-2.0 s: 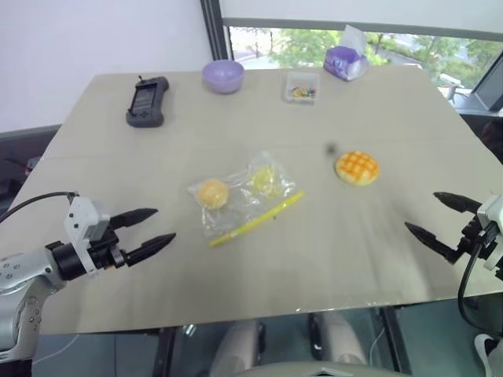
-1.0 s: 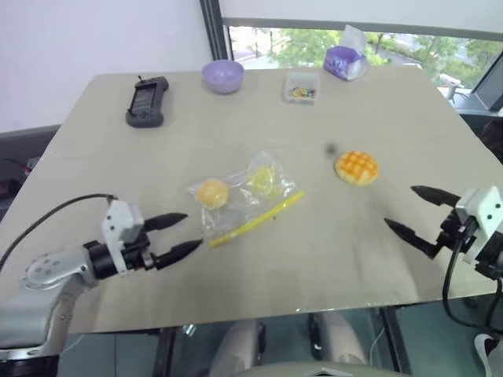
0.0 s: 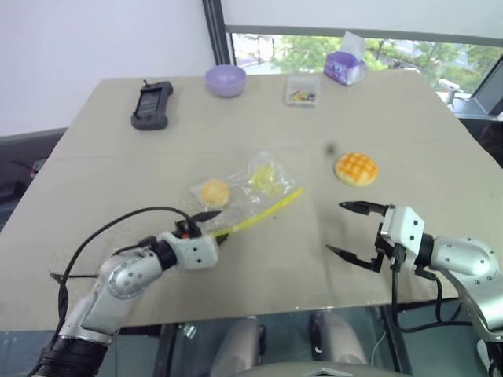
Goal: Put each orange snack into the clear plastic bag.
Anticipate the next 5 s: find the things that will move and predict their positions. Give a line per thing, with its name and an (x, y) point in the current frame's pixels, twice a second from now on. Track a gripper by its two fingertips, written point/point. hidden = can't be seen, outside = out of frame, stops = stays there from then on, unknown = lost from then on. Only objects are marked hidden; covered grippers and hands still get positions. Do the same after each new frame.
clear plastic bag with yellow zipper: (246, 200) (248, 199) (252, 198) (263, 187) (262, 176) (266, 188) (267, 181) (269, 171) (273, 170) (279, 171) (281, 170)
small round orange bun: (212, 194) (215, 193) (221, 190) (235, 192) (241, 189) (237, 195) (237, 188) (238, 181) (240, 182) (246, 177) (250, 175)
left gripper: (222, 211)/(230, 232) (199, 223)/(219, 233) (211, 209)/(234, 210) (237, 210)/(244, 210) (249, 196)/(254, 197) (233, 208)/(238, 210) (234, 196)/(243, 207) (237, 182)/(250, 204) (244, 187)/(251, 190) (247, 184)/(252, 186) (252, 185)/(257, 188)
right gripper: (339, 204)/(325, 245) (343, 202)/(330, 242) (351, 199)/(335, 238) (350, 197)/(336, 232) (307, 159)/(298, 190) (277, 153)/(276, 177) (282, 161)/(284, 170) (287, 163)/(289, 167) (286, 163)/(288, 167) (328, 181)/(321, 195) (299, 183)/(298, 188)

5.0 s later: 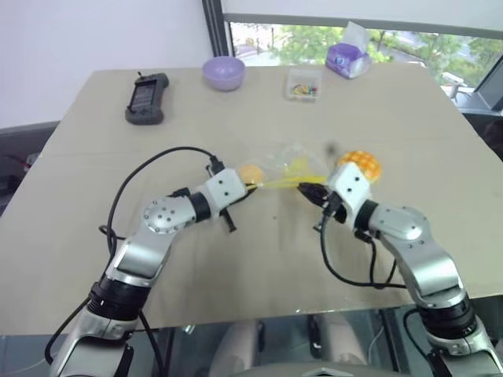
clear plastic bag with yellow zipper: (281, 170) (280, 173) (280, 172) (280, 172) (281, 171) (277, 167) (278, 170) (275, 168) (273, 162) (273, 155) (273, 154)
orange waffle-patterned bun: (357, 168) (357, 168) (357, 168) (357, 168) (357, 168) (357, 168) (357, 168) (357, 168) (355, 164) (354, 158) (307, 164)
small round orange bun: (250, 175) (249, 176) (249, 174) (250, 174) (251, 174) (250, 175) (251, 174) (248, 174) (244, 168) (244, 163) (241, 163)
left gripper: (252, 185)/(257, 188) (251, 188)/(256, 192) (252, 183)/(255, 187) (252, 181)/(255, 186) (254, 181)/(256, 186) (257, 182)/(261, 187) (255, 181)/(257, 187) (249, 181)/(251, 187) (246, 173)/(249, 177) (244, 163)/(248, 166) (246, 163)/(250, 166)
right gripper: (299, 183)/(298, 188) (291, 182)/(289, 186) (296, 183)/(294, 186) (294, 182)/(292, 186) (291, 183)/(289, 187) (288, 173)/(286, 177) (284, 185)/(284, 191) (296, 163)/(285, 192) (328, 157)/(317, 179) (365, 157)/(351, 167) (317, 163)/(303, 177)

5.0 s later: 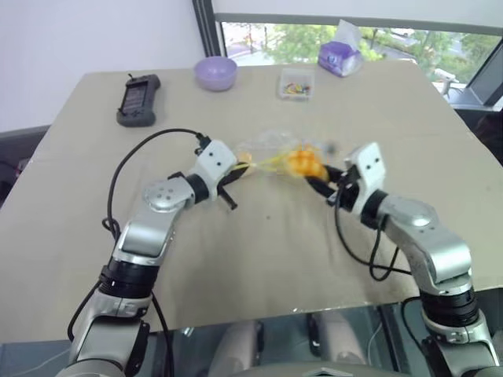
clear plastic bag with yellow zipper: (273, 154) (269, 158) (266, 162) (265, 174) (269, 179) (264, 169) (257, 166) (255, 163) (252, 162) (255, 161) (267, 160)
orange waffle-patterned bun: (307, 164) (292, 164) (278, 163) (272, 172) (279, 174) (280, 171) (275, 170) (272, 167) (269, 166) (272, 165) (283, 161)
small round orange bun: (241, 163) (242, 173) (243, 183) (246, 193) (246, 194) (240, 175) (236, 166) (234, 164) (231, 161) (234, 162) (246, 165)
left gripper: (246, 163)/(250, 166) (250, 174)/(254, 178) (253, 185)/(257, 191) (259, 186)/(263, 191) (257, 179)/(260, 184) (249, 159)/(253, 166) (242, 147)/(247, 156) (240, 142)/(245, 151) (238, 137)/(242, 147) (239, 137)/(243, 146) (247, 137)/(251, 146)
right gripper: (317, 163)/(303, 177) (304, 162)/(291, 175) (291, 161)/(279, 173) (284, 171)/(273, 184) (289, 166)/(277, 184) (311, 162)/(298, 182) (307, 176)/(297, 193) (295, 175)/(289, 186) (294, 176)/(284, 189) (292, 175)/(282, 185) (308, 169)/(305, 174)

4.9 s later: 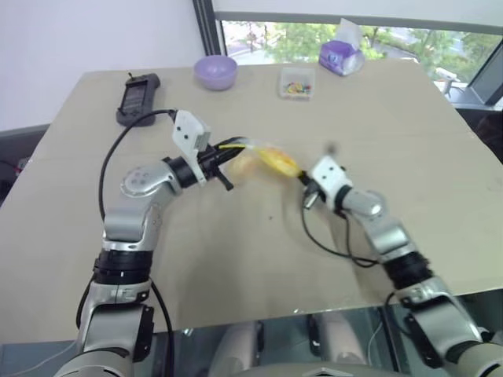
clear plastic bag with yellow zipper: (263, 159) (287, 160) (308, 162) (312, 156) (306, 178) (303, 181) (303, 179) (302, 178) (301, 178) (300, 178) (297, 180)
orange waffle-patterned bun: (277, 161) (303, 163) (323, 165) (326, 155) (318, 173) (316, 177) (314, 177) (314, 177) stops
small round orange bun: (242, 164) (262, 167) (281, 171) (291, 156) (284, 170) (282, 173) (281, 173) (281, 172) (281, 172) (279, 174) (276, 178)
left gripper: (243, 137)/(246, 147) (265, 135)/(269, 144) (281, 135)/(286, 143) (281, 150)/(280, 156) (278, 175)/(271, 183) (278, 173)/(272, 182) (279, 171)/(274, 179) (280, 168)/(277, 176) (281, 166)/(277, 174) (279, 166)/(279, 175) (276, 167)/(282, 178)
right gripper: (301, 172)/(298, 176) (335, 158)/(332, 164) (362, 147)/(359, 154) (365, 156)/(364, 161) (369, 181)/(359, 197) (298, 174)/(288, 196) (288, 172)/(281, 188) (286, 174)/(281, 185) (284, 173)/(281, 181) (285, 172)/(283, 178) (289, 169)/(285, 175)

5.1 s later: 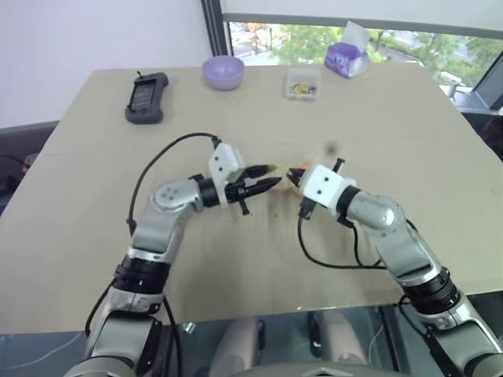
clear plastic bag with yellow zipper: (296, 180) (295, 180) (296, 181) (296, 180) (296, 179) (298, 178) (305, 180) (321, 185) (304, 181) (297, 177) (297, 177)
orange waffle-patterned bun: (310, 177) (309, 177) (309, 177) (309, 177) (309, 177) (310, 176) (315, 176) (328, 175) (322, 178) (316, 175) (314, 174)
small round orange bun: (276, 179) (275, 184) (277, 186) (277, 186) (278, 185) (280, 182) (286, 185) (304, 194) (286, 187) (279, 182) (279, 184)
left gripper: (276, 167)/(282, 178) (273, 162)/(283, 185) (275, 164)/(282, 188) (277, 166)/(283, 186) (281, 173)/(283, 179) (284, 170)/(286, 175) (288, 171)/(290, 175) (279, 161)/(281, 163) (287, 145)/(291, 164) (296, 162)/(296, 168) (296, 166)/(298, 173)
right gripper: (289, 168)/(286, 174) (290, 172)/(287, 177) (290, 175)/(287, 181) (289, 175)/(286, 181) (289, 174)/(286, 180) (292, 173)/(290, 179) (309, 177)/(307, 183) (341, 184)/(338, 188) (319, 172)/(316, 177) (305, 168)/(303, 174) (307, 166)/(305, 172)

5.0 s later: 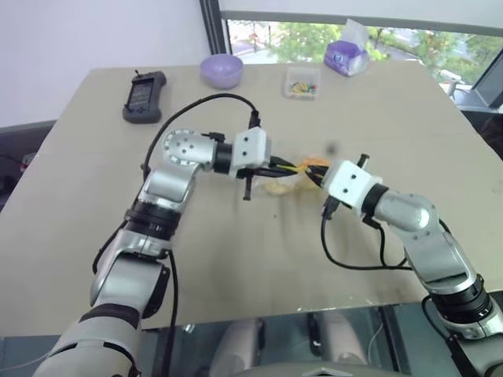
right gripper: (307, 166)/(305, 172) (308, 171)/(307, 178) (318, 167)/(310, 183) (309, 168)/(305, 177) (313, 160)/(309, 172) (309, 163)/(304, 174) (309, 162)/(305, 172) (310, 162)/(305, 172) (310, 161)/(306, 171) (310, 164)/(306, 172) (310, 166)/(307, 173)

